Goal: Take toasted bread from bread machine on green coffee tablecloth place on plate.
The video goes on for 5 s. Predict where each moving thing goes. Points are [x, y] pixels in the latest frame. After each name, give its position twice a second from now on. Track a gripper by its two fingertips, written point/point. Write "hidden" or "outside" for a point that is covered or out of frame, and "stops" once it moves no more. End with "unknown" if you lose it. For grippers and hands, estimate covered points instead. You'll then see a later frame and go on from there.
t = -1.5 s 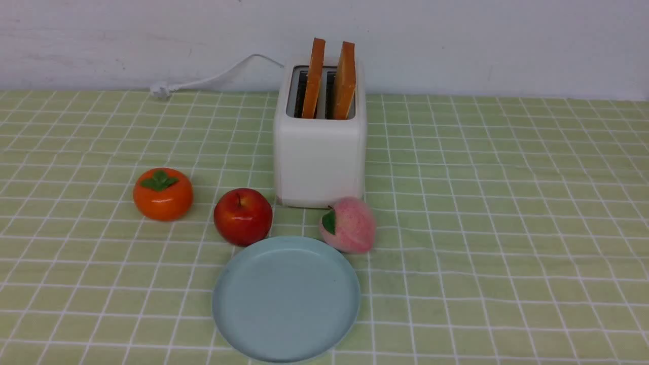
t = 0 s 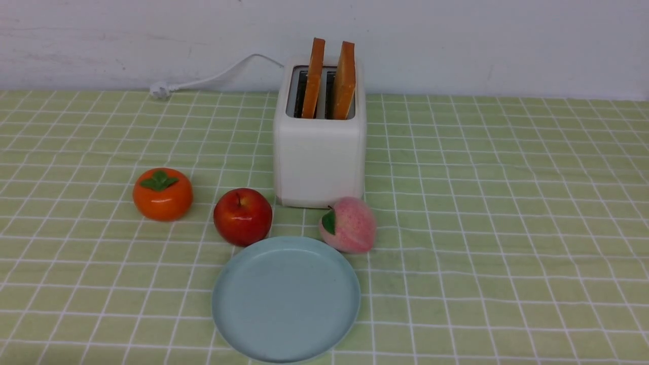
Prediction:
toasted bread slice: [313, 84] [313, 84] [313, 84] [313, 84] [313, 84] [313, 84] [313, 84] [309, 83] [299, 139] [288, 209] [289, 263]
robot's left gripper: outside outside outside [158, 141]/[158, 141] [260, 89]/[284, 88] [288, 81]/[321, 85] [296, 79]/[328, 84] [307, 80]/[321, 82] [297, 13]/[307, 13] [268, 40]/[280, 39] [288, 232]/[298, 231]

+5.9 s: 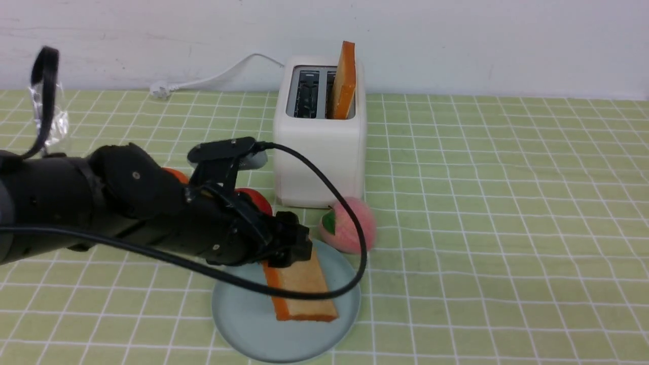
toasted bread slice: [298, 281] [288, 288] [278, 296] [275, 298] [275, 298] [275, 298] [275, 298] [275, 298] [275, 298] [284, 297] [284, 297]
toasted bread slice: [344, 86] [344, 86] [344, 86] [344, 86] [343, 86] [339, 76] [330, 75] [289, 243] [246, 270] [266, 276] [281, 294]
robot's left gripper: [269, 251]/[308, 251] [228, 221]/[263, 227] [134, 240]/[134, 240] [35, 361]/[35, 361] [30, 344]/[30, 344] stops
robot's right gripper: outside outside [574, 242]/[575, 241] [391, 118]/[395, 117] [329, 70]/[365, 62] [332, 87]/[344, 84] outside [291, 215]/[301, 212] [250, 249]/[260, 248] [272, 258]/[302, 250] [423, 200]/[444, 191]

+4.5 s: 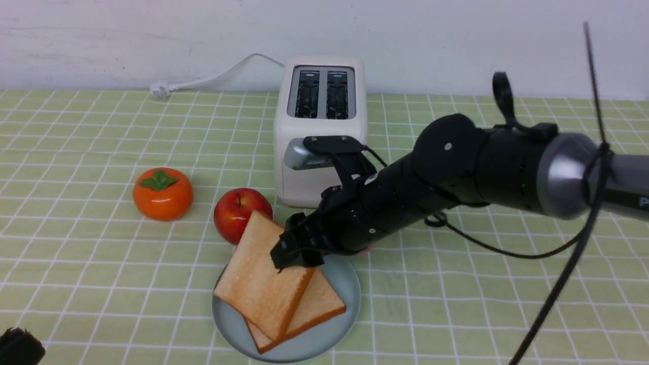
toasted bread slice: [266, 276] [281, 294] stops
robot's left gripper: [28, 343]/[31, 345] [28, 343]/[32, 345] [32, 348]/[36, 351] [36, 355]/[41, 359] [35, 355]/[43, 360] [38, 359]/outside [39, 361]/outside [38, 361]/outside [6, 356]/[6, 356] outside outside
robot's right gripper: [272, 258]/[302, 250] [423, 200]/[444, 191] [619, 315]/[630, 312] outside outside outside stops

